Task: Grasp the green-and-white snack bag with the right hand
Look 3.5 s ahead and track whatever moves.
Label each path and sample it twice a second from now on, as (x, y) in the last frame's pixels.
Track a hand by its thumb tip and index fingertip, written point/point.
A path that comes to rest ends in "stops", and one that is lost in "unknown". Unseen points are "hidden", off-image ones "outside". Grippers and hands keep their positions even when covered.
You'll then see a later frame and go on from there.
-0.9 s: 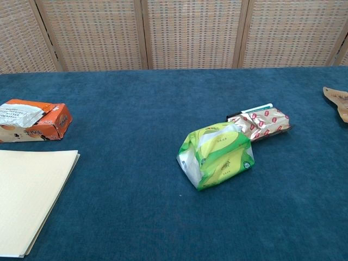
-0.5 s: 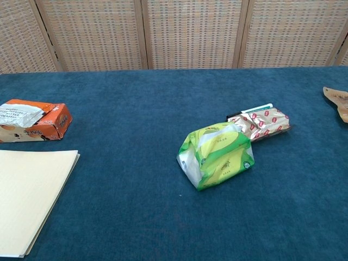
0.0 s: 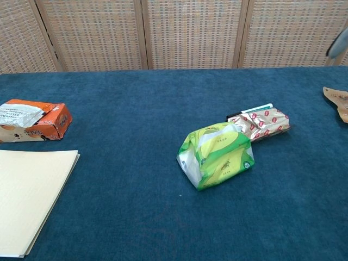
green-and-white tissue pack: (215, 155) (215, 155) (215, 155) (215, 155) (215, 155) (215, 155) (213, 153) (208, 152)
white tissue: (216, 134) (216, 134) (216, 134) (216, 134) (216, 134) (216, 135) (212, 133) (209, 124)
five-fingered robot hand: (347, 90)/(331, 58) (268, 127)/(252, 104) (231, 134)/(219, 115) (217, 141)/(206, 124) (216, 140)/(208, 125) (215, 141)/(214, 130) (211, 136)/(215, 130) (210, 117)/(215, 114)

